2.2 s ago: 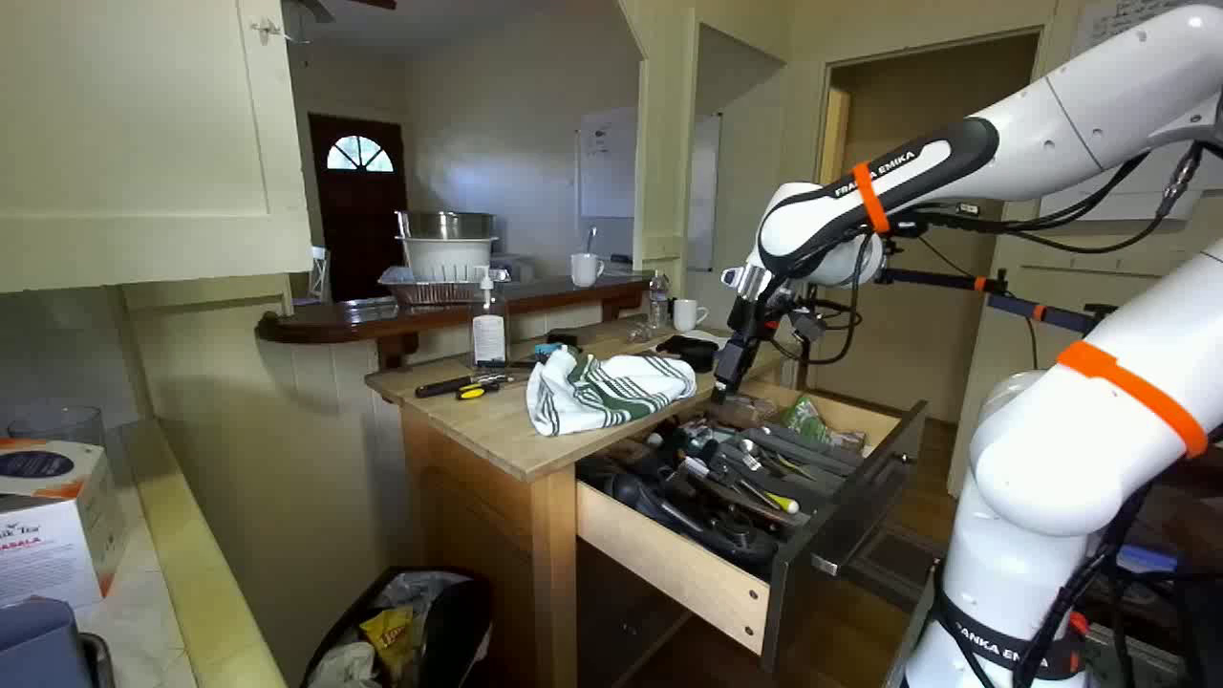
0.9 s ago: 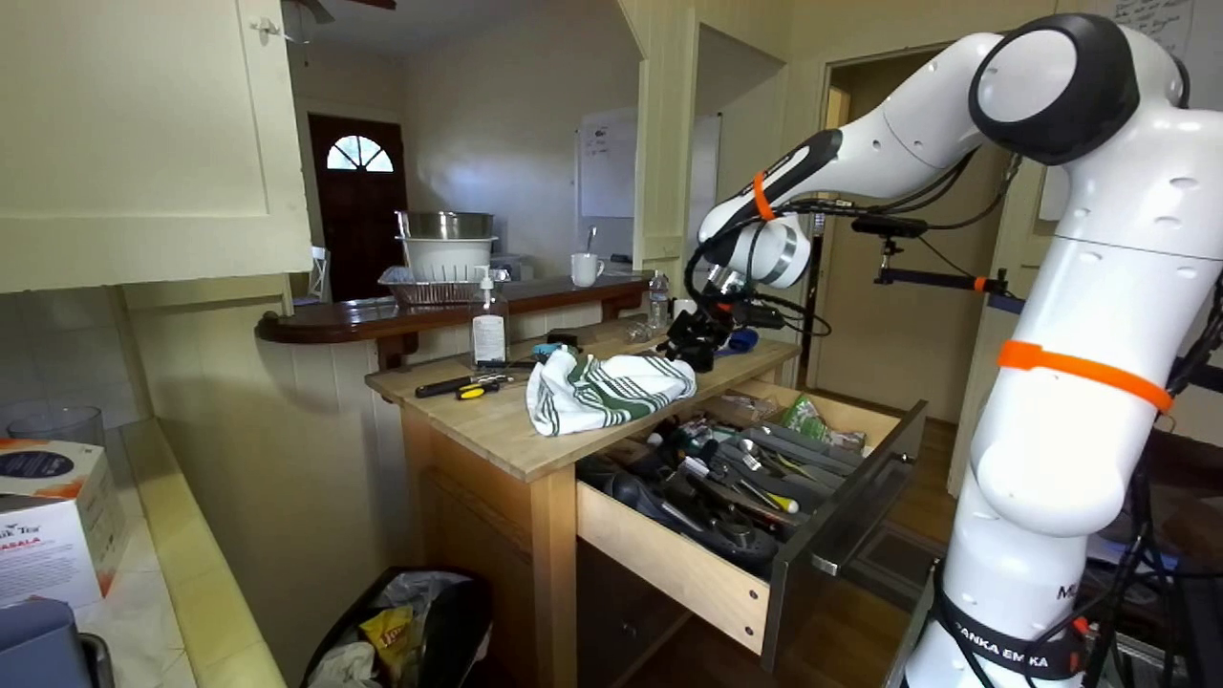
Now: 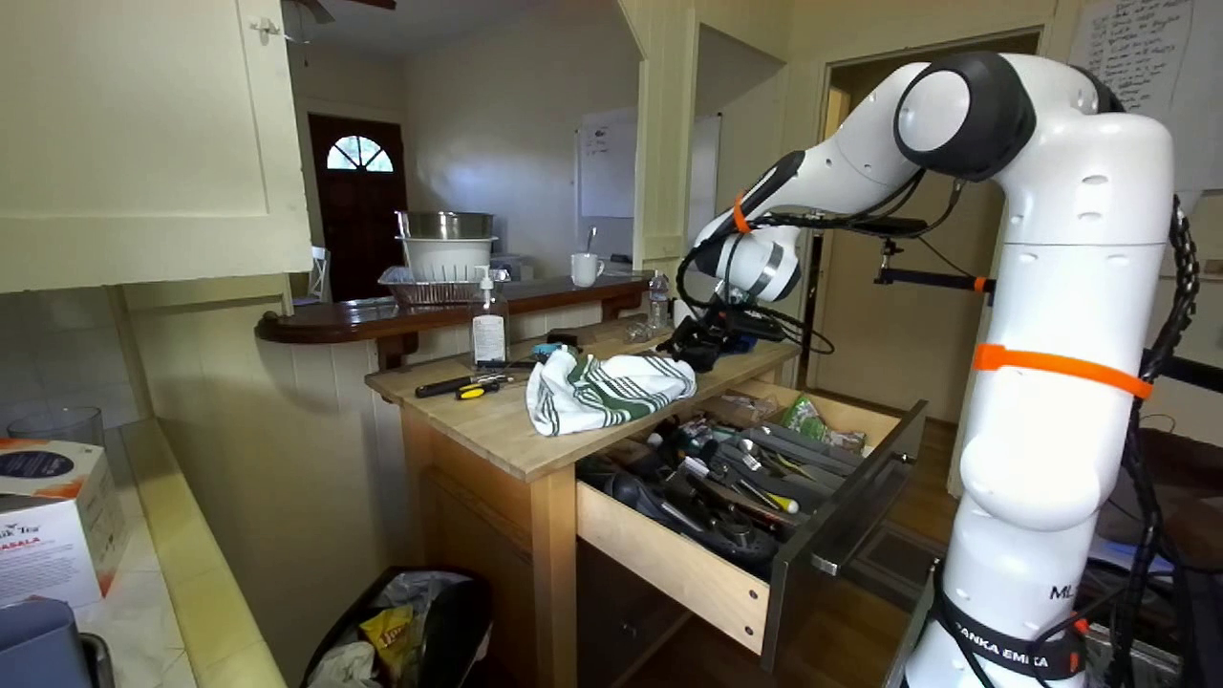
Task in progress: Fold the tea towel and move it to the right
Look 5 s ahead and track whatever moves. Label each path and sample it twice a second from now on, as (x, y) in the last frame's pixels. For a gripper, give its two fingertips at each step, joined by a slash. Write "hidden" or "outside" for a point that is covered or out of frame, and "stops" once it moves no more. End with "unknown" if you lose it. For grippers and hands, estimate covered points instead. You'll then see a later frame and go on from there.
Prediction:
white tea towel with green stripes: (604, 390) (604, 390) (603, 390) (604, 387) (610, 378) (610, 378) (597, 389) (584, 401) (579, 408) stops
gripper: (706, 366)/(676, 362) (702, 384)/(673, 382) (681, 395)/(667, 394) (670, 390)/(667, 390) (663, 340)/(661, 340) (655, 325)/(653, 327) (623, 370)/(622, 373) (596, 397)/(595, 400) (592, 429)/(592, 432) (593, 428)/(594, 435) (581, 378)/(574, 398)

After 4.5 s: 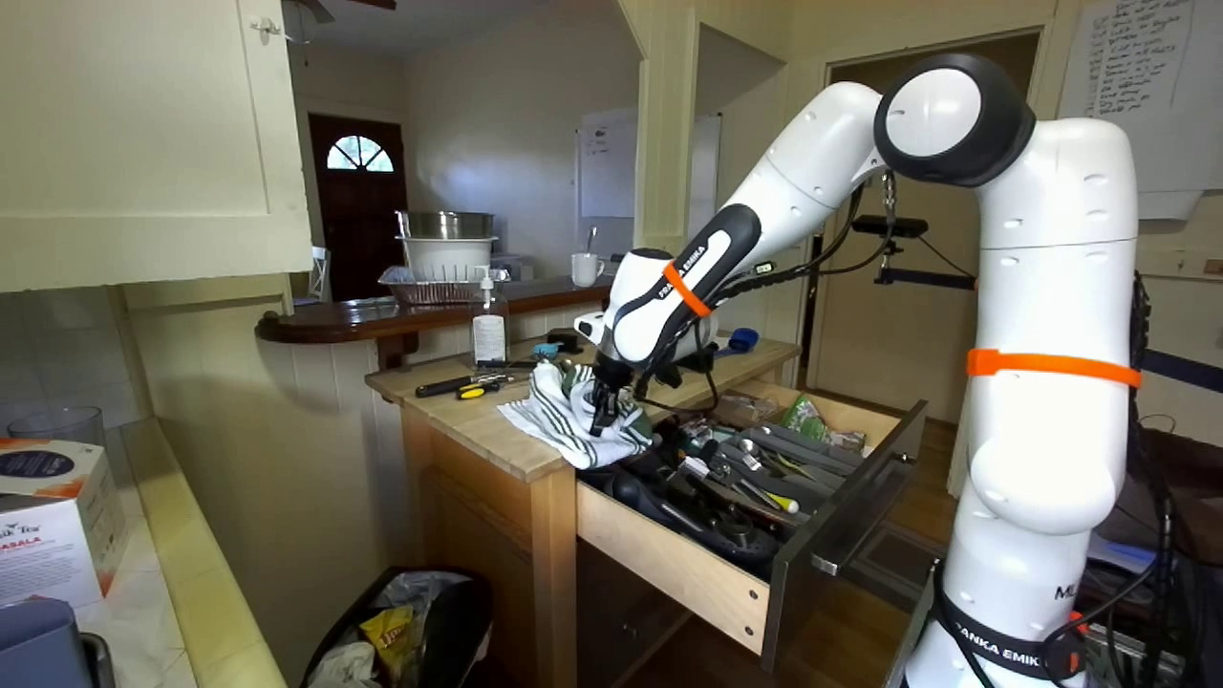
gripper: (593, 427)/(594, 435) (581, 372)/(573, 391) (624, 318)/(603, 329) (656, 340)/(629, 337) (655, 349)/(626, 343) (657, 366)/(628, 360) (637, 381)/(611, 372) (629, 389)/(604, 381) (609, 389)/(599, 385) (599, 387)/(596, 386) (562, 354)/(560, 353)

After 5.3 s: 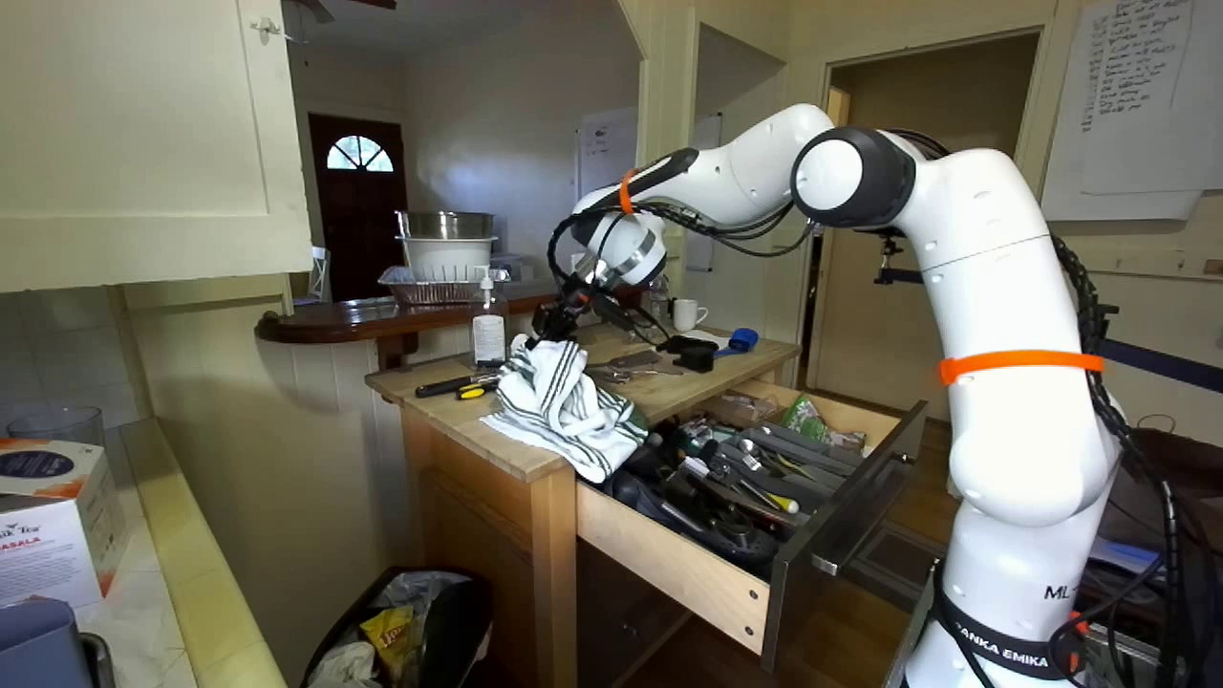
white tea towel with green stripes: (564, 409) (564, 427) (562, 430) (560, 432) (560, 432) (560, 432) (560, 432) (560, 432) (562, 433) (561, 427) (554, 399)
gripper: (531, 351)/(529, 350) (527, 394)/(525, 394) (516, 412)/(513, 412) (524, 392)/(513, 399) (537, 332)/(522, 343) (580, 364)/(565, 376) (572, 366)/(557, 377) (560, 393)/(548, 404) (574, 419)/(566, 434) (572, 413)/(567, 433) (582, 389)/(571, 409)

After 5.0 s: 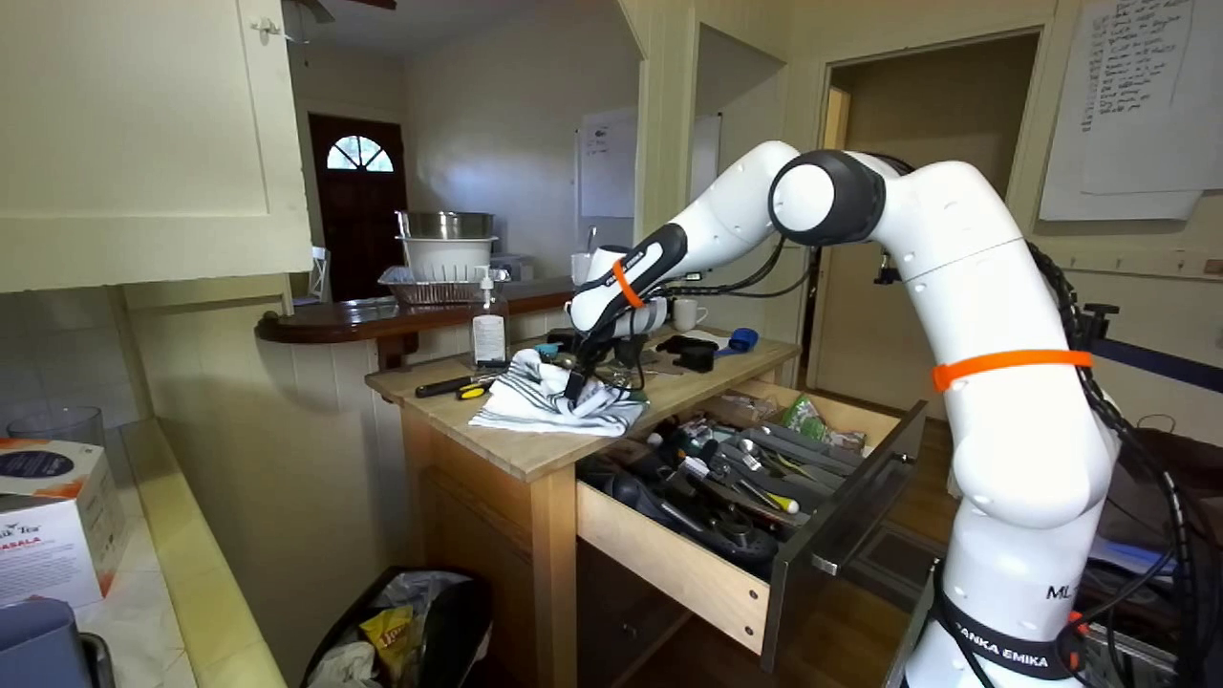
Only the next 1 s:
gripper: (582, 389)/(571, 409) (590, 377)/(574, 396) (558, 341)/(544, 360)

